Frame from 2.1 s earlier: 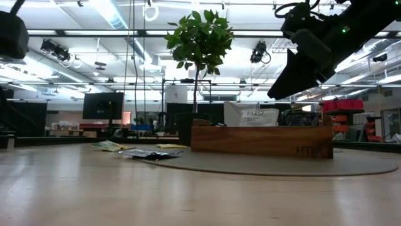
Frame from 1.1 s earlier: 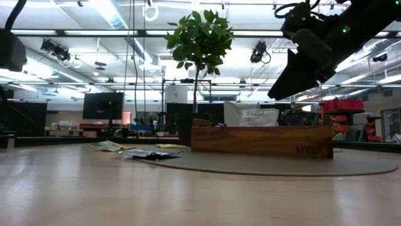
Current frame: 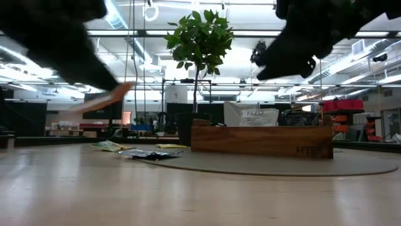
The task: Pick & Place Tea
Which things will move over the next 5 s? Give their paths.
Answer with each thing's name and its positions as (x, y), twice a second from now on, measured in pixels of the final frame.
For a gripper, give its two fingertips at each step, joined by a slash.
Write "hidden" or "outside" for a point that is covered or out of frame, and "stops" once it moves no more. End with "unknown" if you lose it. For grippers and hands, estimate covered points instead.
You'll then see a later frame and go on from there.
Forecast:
white and orange tea packet: (103, 100) (162, 78) (176, 70) (191, 62) (207, 65) (224, 75) (243, 86) (259, 100) (260, 115) (258, 126) (258, 128)
robot's left gripper: (122, 90)/(122, 90) (172, 71)/(172, 71) (192, 57)/(192, 57) (201, 51)/(201, 51) (200, 54)/(200, 54) (200, 53)/(202, 51) (194, 63)/(199, 58) (190, 65)/(195, 59) (189, 67)/(194, 62) (188, 71)/(193, 66) (184, 77)/(186, 70)
robot's right gripper: (256, 64)/(257, 77) (237, 39)/(238, 60) (223, 24)/(226, 46) (215, 38)/(220, 56) (211, 47)/(214, 56) (226, 68)/(226, 68) (265, 77)/(265, 77) (271, 85)/(271, 85) (270, 105)/(270, 105) (267, 108)/(269, 109) (265, 88)/(270, 91)

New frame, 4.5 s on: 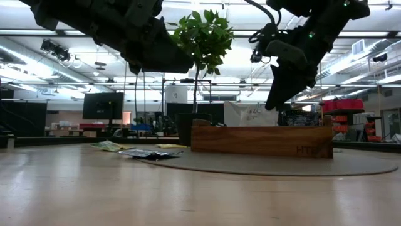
black tea packet: (150, 154) (150, 154) (150, 154) (150, 154) (150, 154) (158, 155) (164, 153) (171, 140) (171, 140) (172, 139) (175, 138)
robot's left gripper: (188, 71)/(193, 66) (184, 77)/(186, 70) (159, 116)/(153, 115) (158, 134)/(153, 138) (161, 146)/(157, 154) (160, 156)/(159, 159) (161, 142)/(161, 142) (170, 119)/(170, 119) (172, 116)/(172, 116) stops
robot's right gripper: (267, 108)/(269, 109) (265, 88)/(270, 91) (272, 64)/(276, 68) (279, 54)/(282, 60) (282, 62)/(285, 67) (282, 62)/(285, 67) (282, 61)/(285, 67) (285, 86)/(273, 83) (250, 101)/(240, 90) (223, 125)/(213, 109) (187, 138)/(186, 118)

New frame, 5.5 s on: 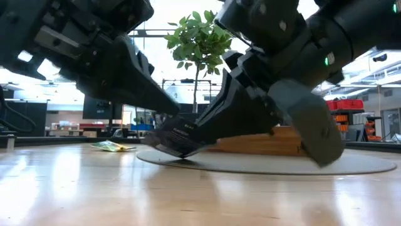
black tea packet: (179, 137) (221, 101) (281, 62) (297, 78) (300, 100) (303, 128) (302, 130) (301, 134) stops
robot's left gripper: (177, 110)/(177, 110) (188, 99)/(187, 100) (190, 97)/(189, 97) (191, 94)/(191, 94) (191, 94)/(190, 94) (192, 94)/(191, 94) (192, 94)/(191, 94) (192, 94)/(191, 94) (192, 94)/(191, 94) (192, 94)/(192, 94) (195, 93)/(195, 92)
robot's right gripper: (192, 135)/(192, 134) (234, 81)/(234, 81) (287, 47)/(287, 47) (299, 66)/(299, 66) (302, 88)/(302, 88) (306, 115)/(306, 115) (303, 114)/(303, 113) (303, 115)/(304, 112) (312, 84)/(313, 83) (341, 94)/(343, 90) (341, 121)/(349, 119)

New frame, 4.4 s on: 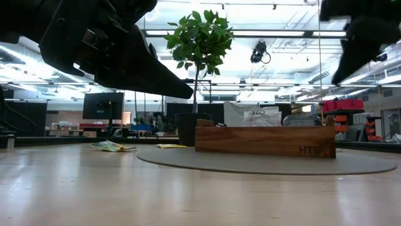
black tea packet: (327, 150) (327, 150) (327, 150) (327, 150) (327, 150) hidden hidden hidden (322, 128) (312, 110) (309, 107)
robot's right gripper: (335, 84)/(335, 82) (345, 122)/(351, 120) (332, 122)/(341, 121) (329, 135)/(339, 137) (332, 147)/(342, 149) (336, 154)/(346, 155) (341, 154)/(341, 154) (330, 134)/(330, 134) (327, 117)/(327, 117) (316, 93)/(316, 93) (309, 65)/(309, 65)

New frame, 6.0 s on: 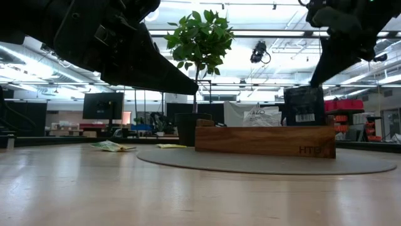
black tea packet: (305, 107) (306, 118) (304, 125) (301, 131) (301, 132) stops
robot's left gripper: (196, 91)/(197, 90) (196, 91)/(197, 91) (195, 93)/(196, 92) (196, 92)/(196, 92) (232, 57)/(232, 51) (208, 23)/(208, 18) (172, 38)/(172, 33) (147, 89)/(146, 86) (128, 131)/(126, 131) (126, 142)/(124, 146) (121, 153)/(120, 156)
robot's right gripper: (313, 84)/(313, 84) (316, 98)/(316, 98) (318, 102)/(318, 102) (309, 98)/(314, 97) (293, 90)/(298, 87) (274, 46)/(275, 46) (287, 21)/(286, 24) (283, 55)/(284, 56) (283, 60)/(284, 61) stops

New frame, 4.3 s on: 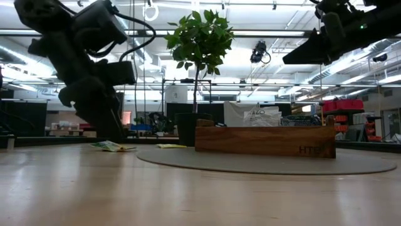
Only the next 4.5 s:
yellow tea packet: (117, 147) (117, 147) (127, 145) (129, 141) (135, 135) (147, 125) (156, 116) (160, 113) (163, 109) (165, 104)
robot's left gripper: (125, 140)/(121, 142) (123, 152)/(120, 157) (120, 155)/(120, 155) (125, 139)/(125, 139) (136, 116)/(136, 116) (147, 101)/(147, 101) (153, 92)/(153, 92) (155, 89)/(155, 89) (159, 84)/(159, 84) (160, 82)/(160, 82)
robot's right gripper: (283, 60)/(284, 61) (283, 61)/(284, 62) (282, 61)/(284, 63) (282, 61)/(284, 63) (273, 61)/(273, 62) (241, 60)/(240, 61) (212, 77)/(209, 77) (196, 62)/(193, 63) (175, 84)/(175, 84) (175, 96)/(176, 96)

